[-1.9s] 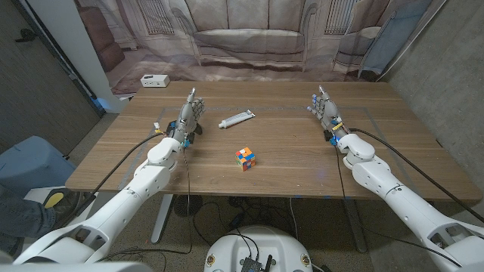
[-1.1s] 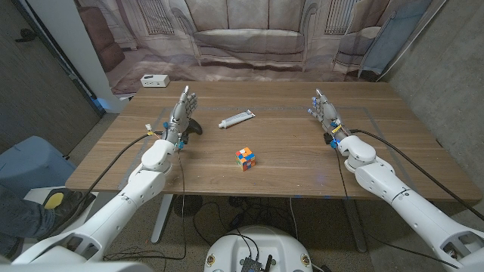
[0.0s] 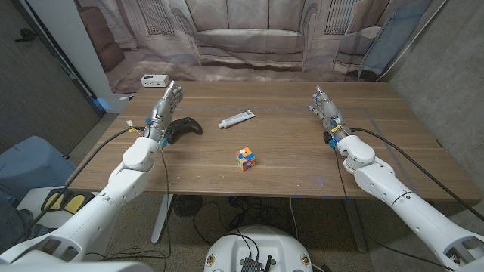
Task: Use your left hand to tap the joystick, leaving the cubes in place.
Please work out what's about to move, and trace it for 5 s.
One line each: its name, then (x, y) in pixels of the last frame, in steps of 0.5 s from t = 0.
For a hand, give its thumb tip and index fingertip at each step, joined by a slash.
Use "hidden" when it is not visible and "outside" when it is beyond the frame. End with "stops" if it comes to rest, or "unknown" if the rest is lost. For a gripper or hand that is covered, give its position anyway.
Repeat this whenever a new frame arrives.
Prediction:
left robot hand: (173, 82)/(181, 88) (165, 81)/(172, 86) (157, 82)/(164, 88) (154, 83)/(160, 89) (153, 88)/(157, 92) (151, 91)/(157, 97) (151, 93)/(154, 97) (153, 94)/(147, 97) (159, 96)/(153, 98) (164, 97)/(155, 99) (168, 98)/(157, 101)

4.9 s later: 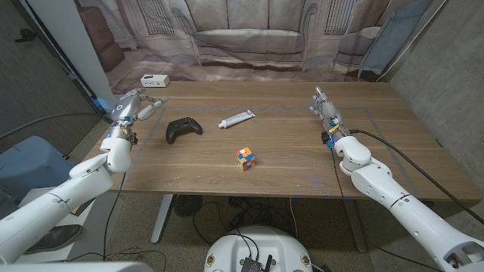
left robot hand: (167, 97)/(157, 100) (171, 99)/(158, 102) (176, 102)/(160, 104) (180, 107)/(164, 107) (182, 111)/(167, 110) (185, 114)/(168, 114) (186, 117)/(168, 116) (185, 117)/(168, 118) (185, 118)/(167, 119) stops

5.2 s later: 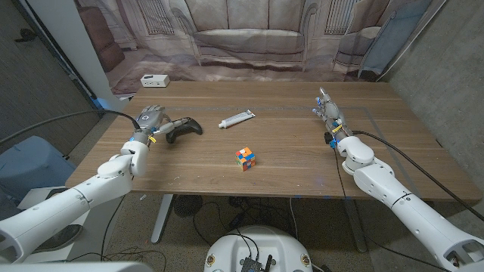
robot's left hand: (178, 119) (179, 121) (178, 122) (177, 123) (177, 125) (179, 127) (179, 129) (179, 130) (178, 128) (176, 124) (174, 121)

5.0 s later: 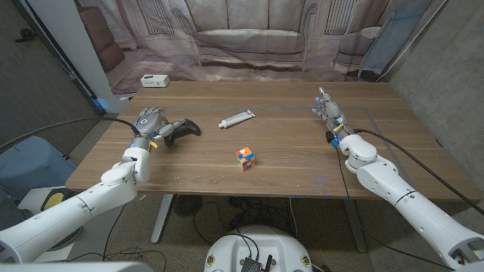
left robot hand: (185, 120)/(167, 122) (182, 117)/(167, 116) (181, 115)/(166, 105) (181, 113)/(165, 101) (180, 108)/(164, 98) (177, 102)/(164, 95) (177, 97)/(167, 93) (178, 92)/(170, 91) (178, 87)/(175, 89) (178, 82)/(184, 87) (182, 79)/(191, 85)
right robot hand: (320, 87)/(316, 98) (321, 88)/(317, 98) (322, 88)/(318, 98) (323, 87)/(318, 98) (323, 87)/(318, 98) (324, 87)/(319, 98) (326, 86)/(320, 96) (328, 86)/(321, 95) (330, 85)/(322, 93) (333, 85)/(324, 92) (335, 84)/(325, 92)

